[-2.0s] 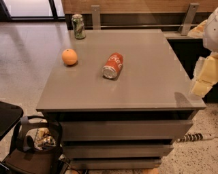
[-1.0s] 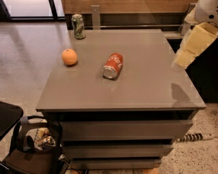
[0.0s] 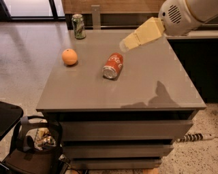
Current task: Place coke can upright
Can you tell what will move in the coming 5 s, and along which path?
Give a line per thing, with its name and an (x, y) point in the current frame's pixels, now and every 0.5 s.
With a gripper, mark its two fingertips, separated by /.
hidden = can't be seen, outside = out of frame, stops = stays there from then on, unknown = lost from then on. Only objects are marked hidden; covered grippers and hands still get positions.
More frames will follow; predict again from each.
robot gripper: (122, 48)/(166, 31) (116, 42)/(164, 31) (111, 37)/(161, 32) (103, 36)/(156, 33) (91, 41)/(143, 39) (89, 47)/(140, 45) (90, 49)/(139, 49) (93, 50)/(141, 53) (96, 51)/(143, 57) (93, 53)/(139, 60) (90, 56)/(135, 64)

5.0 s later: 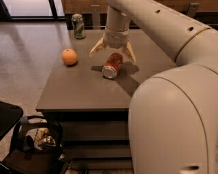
red coke can: (113, 66) (113, 66) (113, 66) (113, 65) (114, 64) (119, 60) (133, 50) (135, 40) (133, 33) (126, 37) (120, 42)
robot gripper: (90, 56)/(135, 64) (95, 62)/(132, 71) (102, 66)/(122, 72) (103, 65)/(122, 71) (103, 64)/(123, 70) (108, 60)/(127, 66) (121, 50)/(140, 57) (124, 41)/(142, 46) (121, 33)/(137, 37) (114, 39)/(128, 39) (108, 45)/(120, 41)

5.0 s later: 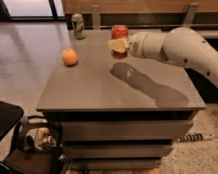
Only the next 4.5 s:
red coke can: (120, 42) (118, 46) (115, 49) (112, 51) (110, 53) (110, 54) stops
robot gripper: (108, 45)/(120, 41) (107, 49)/(120, 44) (104, 52)/(119, 46) (101, 53)/(117, 47) (99, 55)/(115, 49) (99, 56)/(115, 51) stops

